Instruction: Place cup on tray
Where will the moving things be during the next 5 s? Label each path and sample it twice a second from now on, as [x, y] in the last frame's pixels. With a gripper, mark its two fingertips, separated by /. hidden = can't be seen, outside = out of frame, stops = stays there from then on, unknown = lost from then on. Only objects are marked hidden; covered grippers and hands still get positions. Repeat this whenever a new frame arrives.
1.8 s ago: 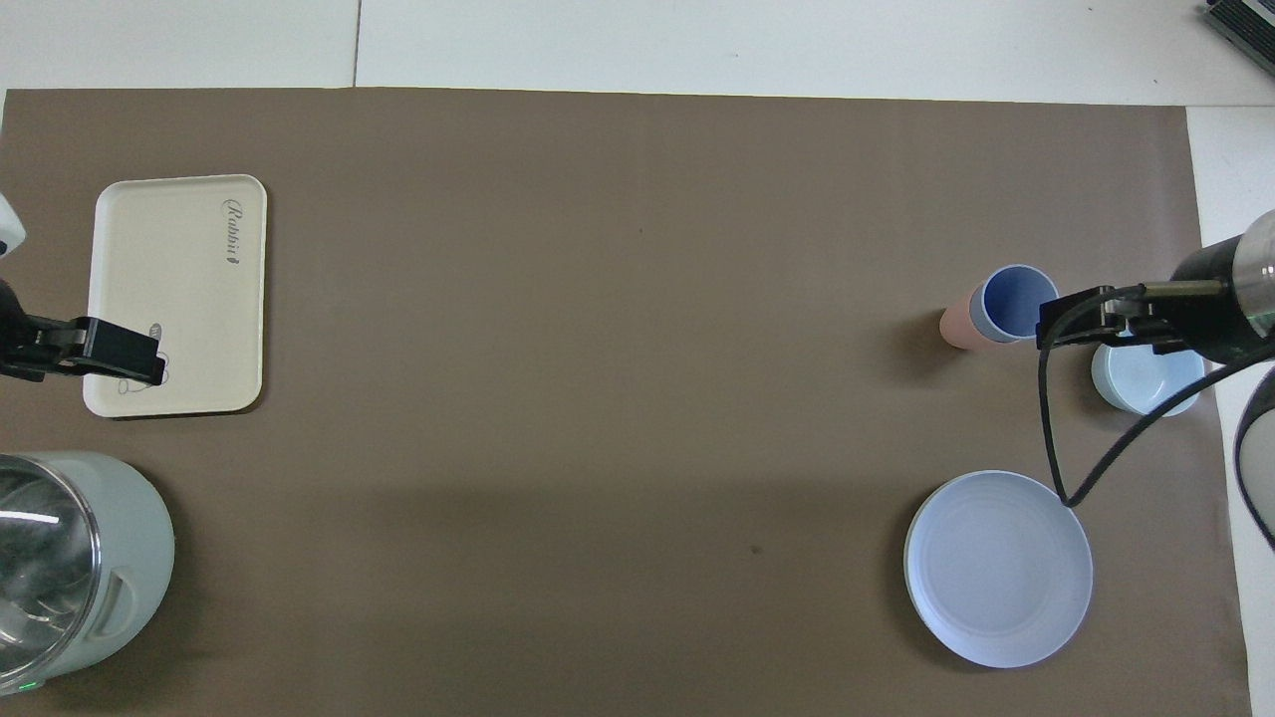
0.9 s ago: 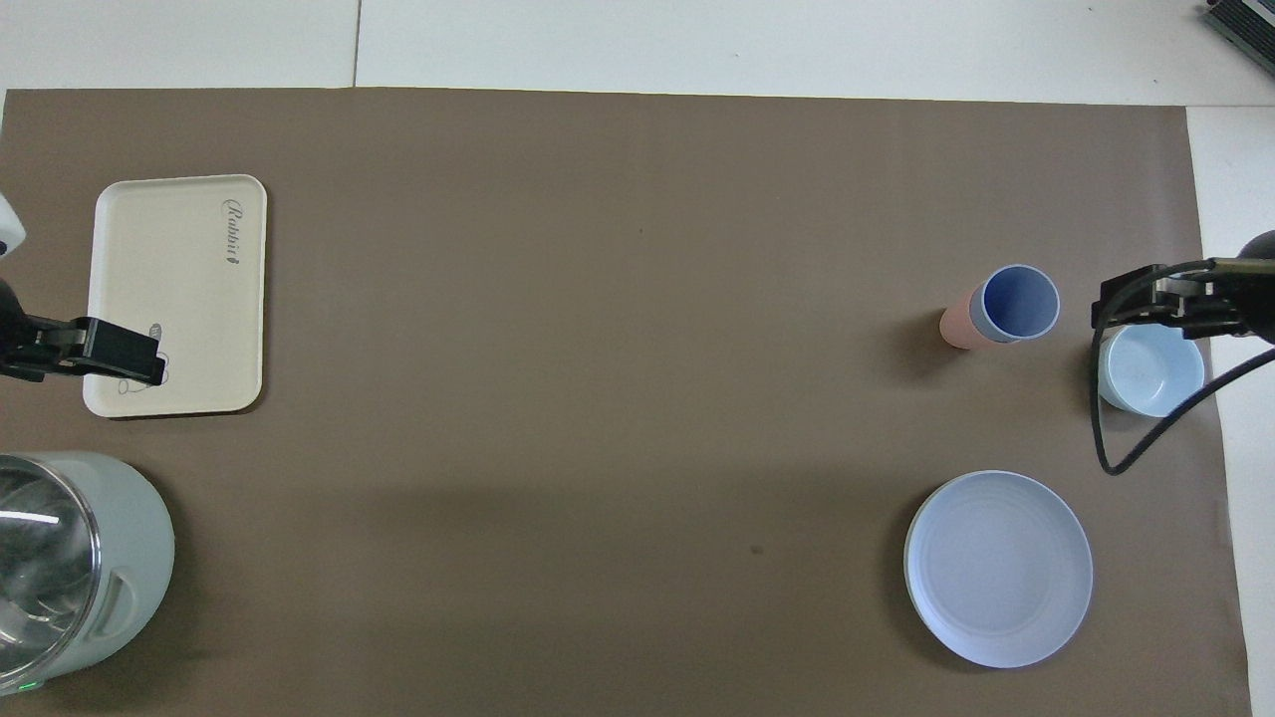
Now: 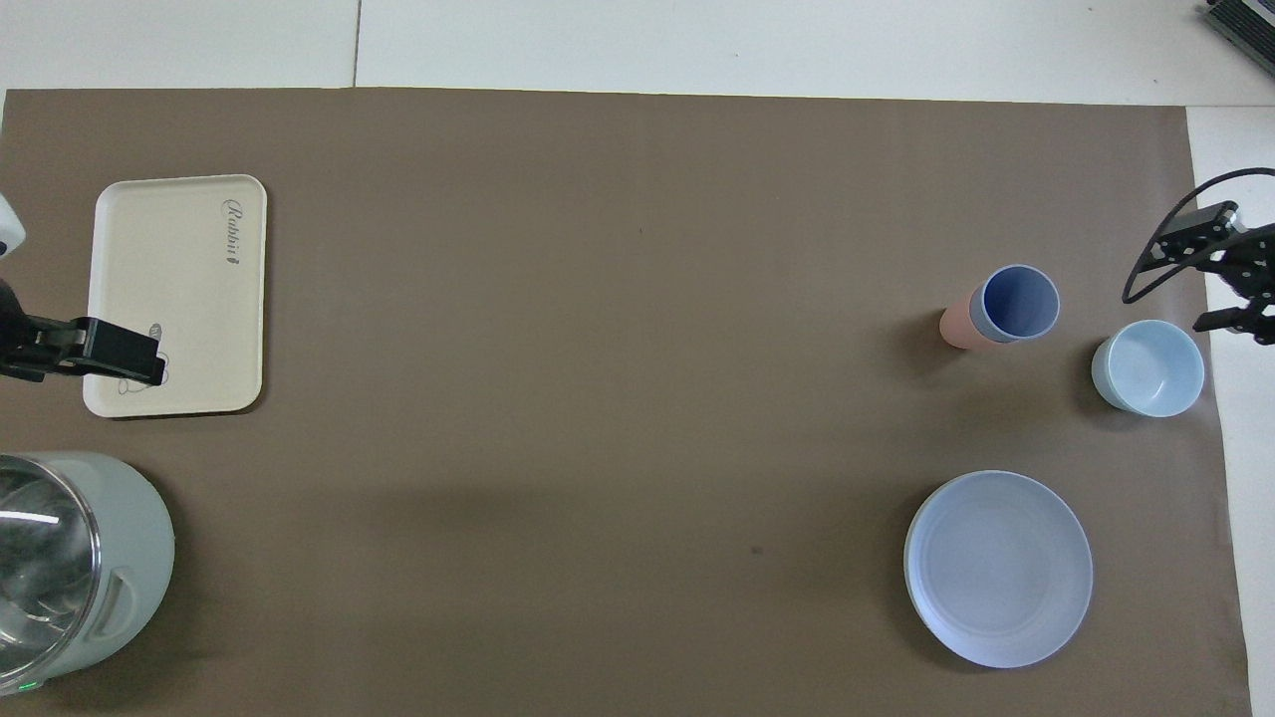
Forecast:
blue cup: [1004, 309] [1004, 309] [1004, 309] [1004, 309] [1004, 309] [987, 314] [969, 311] [904, 306] [786, 316] [685, 357] [623, 381]
pink cup: [986, 317] [986, 317] [986, 317] [986, 317] [986, 317] [979, 318] [969, 313] [909, 307] [796, 316] [700, 354] [642, 376]
robot's left gripper: [152, 371]/[41, 368] [152, 371]/[41, 368] [152, 371]/[41, 368] [152, 371]/[41, 368] [152, 371]/[41, 368] [152, 371]/[41, 368] [152, 371]/[41, 368] [152, 371]/[41, 368] [207, 364]/[102, 367] [480, 347]/[389, 386] [584, 363]/[495, 409]
robot's right gripper: [1197, 319]/[1142, 264] [1112, 316]/[1077, 257] [1061, 322]/[1036, 263] [1012, 338]/[994, 275] [995, 353]/[977, 289] [971, 357]/[956, 293] [949, 353]/[934, 300] [893, 337]/[876, 280] [792, 351]/[771, 289] [703, 389]/[678, 321] [638, 414]/[612, 343]

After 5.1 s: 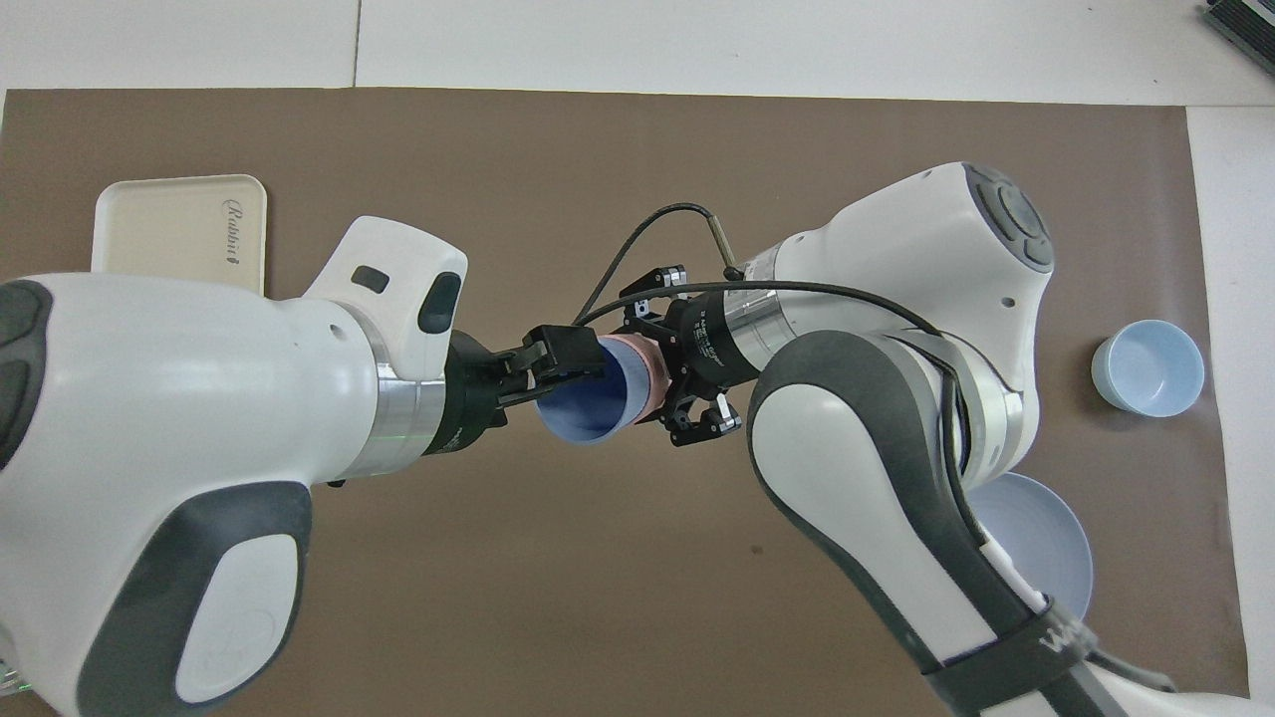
blue cup: [610, 384] [613, 381] [612, 365] [461, 339] [313, 340] [223, 315] [170, 306] [154, 299] stops
pink cup: [630, 378] [633, 375] [639, 361] [640, 353] [743, 291] [828, 280] [904, 297] [949, 319] [965, 331] [964, 338] [967, 344]
robot's left gripper: [591, 363]/[503, 408] [579, 373]/[549, 392] [568, 383]/[563, 386] [424, 367]/[419, 372] [267, 359]/[262, 362] [166, 300]/[161, 302] [102, 303]/[97, 304] [135, 305]/[105, 313] [148, 281]/[63, 283] [277, 313]/[188, 309] [260, 328]/[163, 326]
robot's right gripper: [639, 413]/[613, 342] [641, 409]/[616, 338] [646, 396]/[622, 324] [653, 390]/[630, 317] [742, 337]/[735, 264] [825, 320]/[823, 257] [879, 336]/[876, 277] [923, 354]/[919, 296] [933, 362]/[929, 306] [937, 366]/[932, 311] [945, 377]/[936, 312]

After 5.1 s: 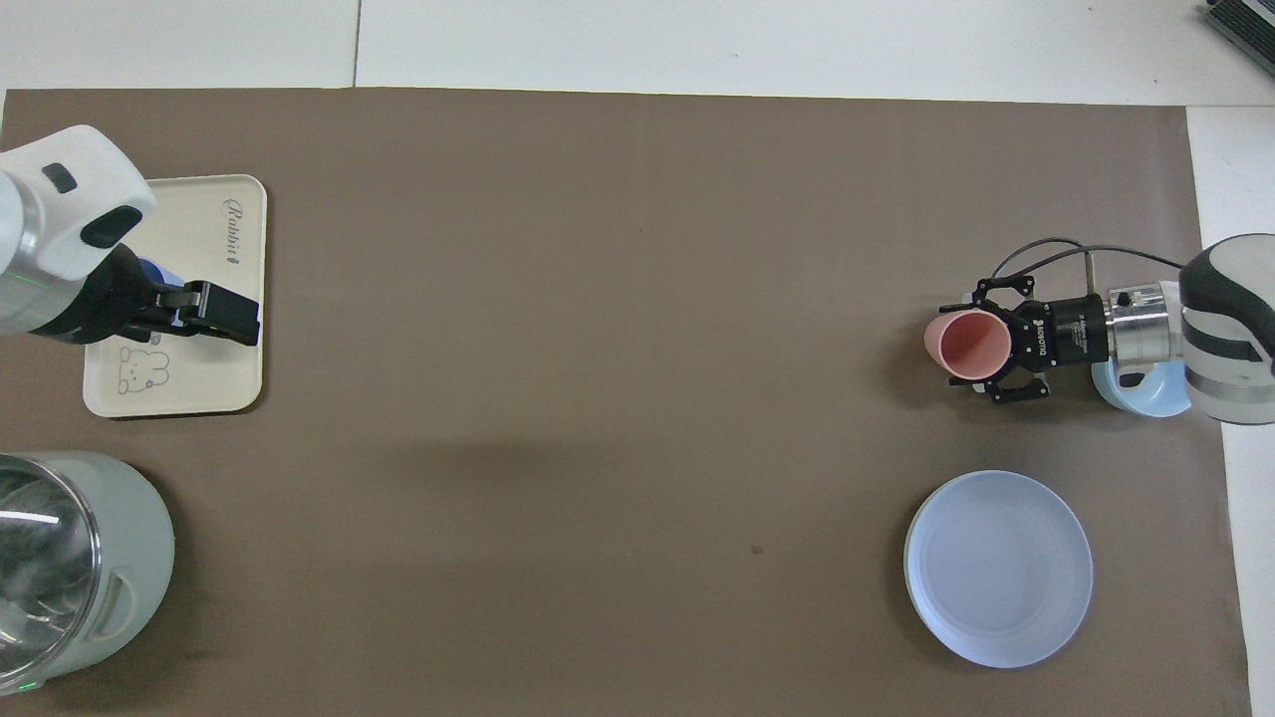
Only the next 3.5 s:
robot's left gripper: [249, 332]/[149, 329] [207, 346]/[104, 349] [184, 357]/[77, 359] [200, 362]/[93, 361] [197, 364]/[90, 363] [171, 362]/[63, 366] stops
robot's right gripper: [947, 378]/[938, 312] [972, 368]/[962, 301] [1015, 347]/[999, 283] [1095, 325]/[1048, 271] [1088, 332]/[1001, 305] [1122, 325]/[1017, 307] [1135, 331]/[1027, 316] [1128, 337]/[1021, 335]

